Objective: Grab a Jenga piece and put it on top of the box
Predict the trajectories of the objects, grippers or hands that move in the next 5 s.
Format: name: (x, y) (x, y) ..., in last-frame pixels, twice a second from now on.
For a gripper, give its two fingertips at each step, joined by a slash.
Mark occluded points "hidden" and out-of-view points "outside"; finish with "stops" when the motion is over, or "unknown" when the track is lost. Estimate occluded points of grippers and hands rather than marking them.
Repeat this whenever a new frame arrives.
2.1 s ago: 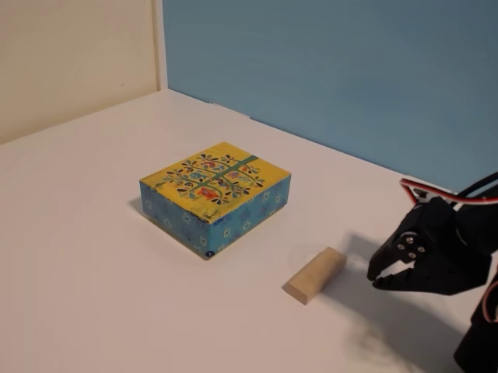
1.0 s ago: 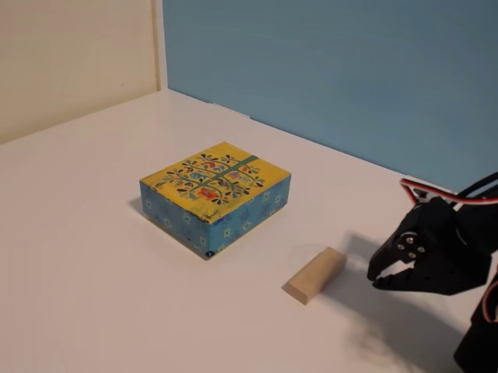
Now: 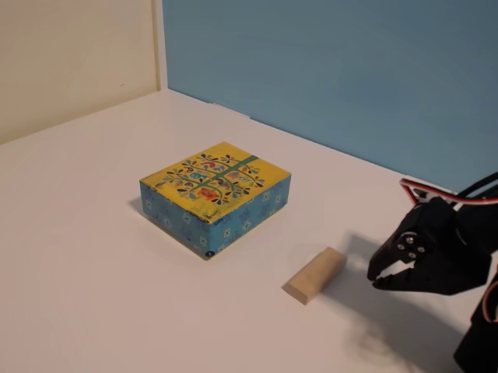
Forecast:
gripper: (375, 285)/(375, 285) (375, 285)/(375, 285) (378, 274)/(378, 274) (378, 235)/(378, 235) (377, 229)/(377, 229) (381, 212)/(381, 212) (371, 206)/(371, 206) (365, 220)/(365, 220) (361, 236)/(361, 236) (357, 250)/(357, 250) (344, 255)/(344, 255)

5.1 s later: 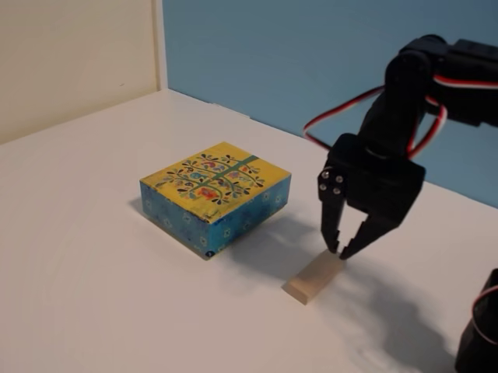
gripper: (339, 256)/(339, 256) (327, 259)/(318, 255) (332, 273)/(308, 261) (332, 283)/(307, 270) (328, 284)/(299, 268) (323, 288)/(292, 270) (329, 290)/(298, 272) (330, 288)/(300, 270) (332, 291)/(302, 272) (332, 298)/(303, 281) (325, 295)/(296, 277)

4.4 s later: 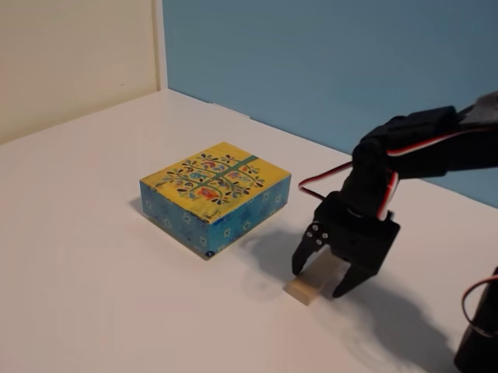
wooden Jenga block: (316, 276) (316, 276) (316, 276) (316, 276) (318, 277) (322, 260) (319, 232) (305, 201) (284, 176) (262, 161) (241, 150)
gripper: (332, 297)/(302, 279) (326, 296)/(297, 277) (324, 290)/(296, 272) (330, 288)/(304, 269) (331, 287)/(318, 278) (335, 286)/(321, 277) (330, 241)/(315, 231) (315, 214)/(299, 203) (292, 186)/(277, 174) (266, 169)/(252, 154) (252, 149)/(241, 134)

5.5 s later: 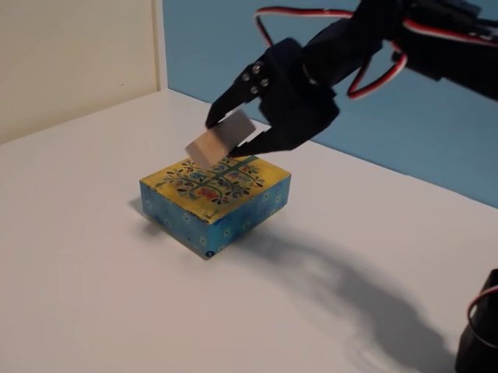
wooden Jenga block: (220, 139) (215, 148) (218, 152) (228, 152) (211, 190) stops
gripper: (226, 153)/(214, 137) (217, 165)/(206, 150) (225, 163)/(214, 149) (231, 164)/(218, 148) (231, 165)/(207, 135) (243, 164)/(221, 138) (263, 169)/(259, 165) (298, 169)/(298, 169) (338, 178)/(338, 178) (360, 216)/(360, 216) (367, 246)/(367, 246)

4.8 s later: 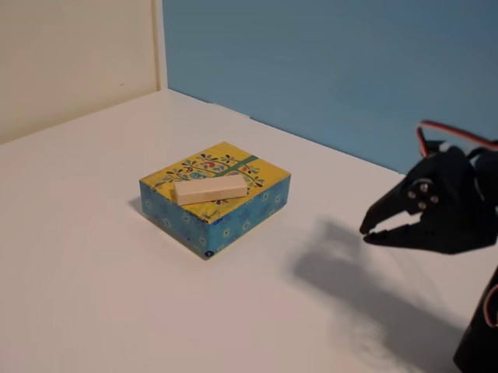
gripper: (365, 238)/(365, 238) (368, 261)/(368, 261) (371, 282)/(371, 282) stops

